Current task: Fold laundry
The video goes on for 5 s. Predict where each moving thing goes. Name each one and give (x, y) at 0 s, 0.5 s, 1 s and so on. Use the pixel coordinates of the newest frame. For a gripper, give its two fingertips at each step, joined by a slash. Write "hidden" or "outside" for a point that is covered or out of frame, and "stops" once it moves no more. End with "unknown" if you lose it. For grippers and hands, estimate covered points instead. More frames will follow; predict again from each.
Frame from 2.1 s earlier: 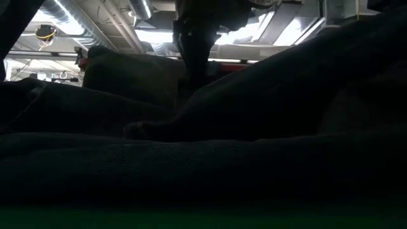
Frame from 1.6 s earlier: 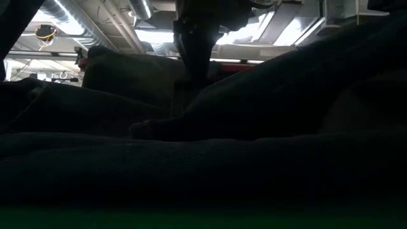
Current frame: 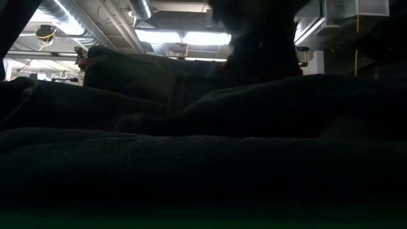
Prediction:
left gripper: (245, 95)/(289, 95) (245, 124)/(277, 124) (245, 118)/(264, 118) (247, 82)/(306, 80) (263, 64)/(347, 60) (292, 85)/(362, 81) (306, 110)/(349, 107) (314, 114)/(341, 113) (286, 99)/(340, 99) (259, 75)/(331, 89) (237, 65)/(321, 88)

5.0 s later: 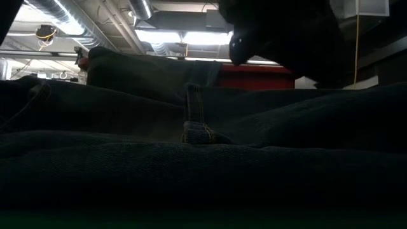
left gripper: (237, 65)/(321, 88) (206, 120)/(262, 128) (187, 137)/(231, 138) (186, 97)/(243, 101) (185, 58)/(256, 63) (221, 26)/(276, 36) (272, 13)/(311, 37) (301, 59)/(346, 42) (308, 100)/(344, 91) (312, 125)/(340, 123) (309, 129)/(328, 128)

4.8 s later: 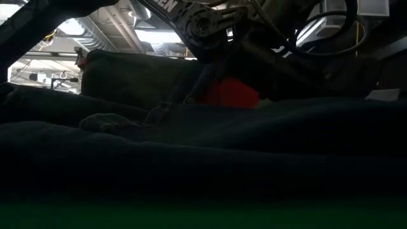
left gripper: (312, 127)/(334, 126) (308, 130)/(324, 128) (308, 130)/(324, 128) (305, 123)/(326, 122) (298, 105)/(331, 107) (291, 88)/(336, 92) (289, 84)/(356, 94) (295, 111)/(361, 117) (298, 137)/(352, 139) (298, 140)/(348, 142) (296, 107)/(361, 114)

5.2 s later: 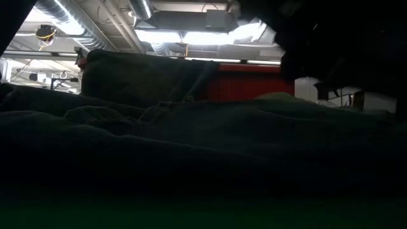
dark blue jeans: (198, 145) (198, 145) (198, 145) (199, 145) (199, 146) (200, 146) (204, 146) (210, 140) (211, 130) (212, 120) (195, 113)
left gripper: (289, 80)/(362, 92) (297, 56)/(362, 48) (297, 57)/(362, 49) (278, 43)/(345, 35) (260, 29)/(328, 20) (245, 18)/(315, 9) outside (94, 59)/(105, 57) (104, 57)/(128, 53) (113, 55)/(152, 50) (119, 53)/(167, 48)
right gripper: outside outside (376, 95)/(402, 120) (385, 101)/(403, 120) (393, 107)/(405, 120) (399, 111)/(406, 121) outside outside outside outside outside

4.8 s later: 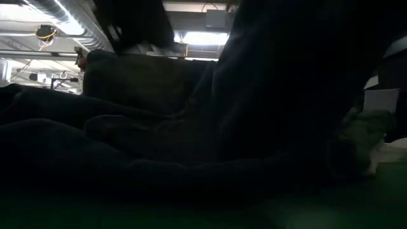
dark blue jeans: (213, 114) (168, 112) (123, 109) (112, 110) (108, 111) (109, 111) (109, 111) (110, 111) (110, 112) (108, 113) (103, 117)
right gripper: outside outside (95, 19)/(105, 22) (77, 20)/(87, 24) (54, 22)/(64, 27) (54, 22)/(64, 27) (54, 23)/(64, 27) (54, 23)/(64, 28) (53, 24)/(65, 29) (50, 25)/(73, 34) (48, 28)/(85, 40)

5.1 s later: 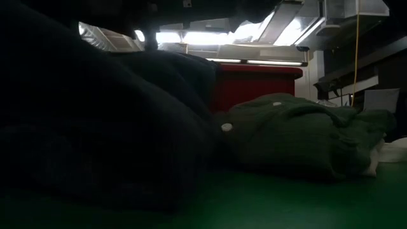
dark blue jeans: (102, 118) (102, 118) (104, 119) (104, 119) (104, 119) (104, 119) (105, 120) (106, 121) (107, 121) (108, 130) (110, 137)
left gripper: outside outside outside outside outside (61, 39)/(70, 39) (36, 32)/(43, 32) (10, 25)/(17, 25) outside outside outside
right gripper: (48, 29)/(86, 41) (56, 45)/(94, 60) (60, 53)/(103, 68) (110, 37)/(161, 47) (153, 22)/(191, 27) (181, 50)/(187, 52) (182, 47)/(204, 49) (182, 44)/(221, 47) (190, 75)/(214, 82) (194, 127)/(209, 135) (194, 137)/(209, 145)

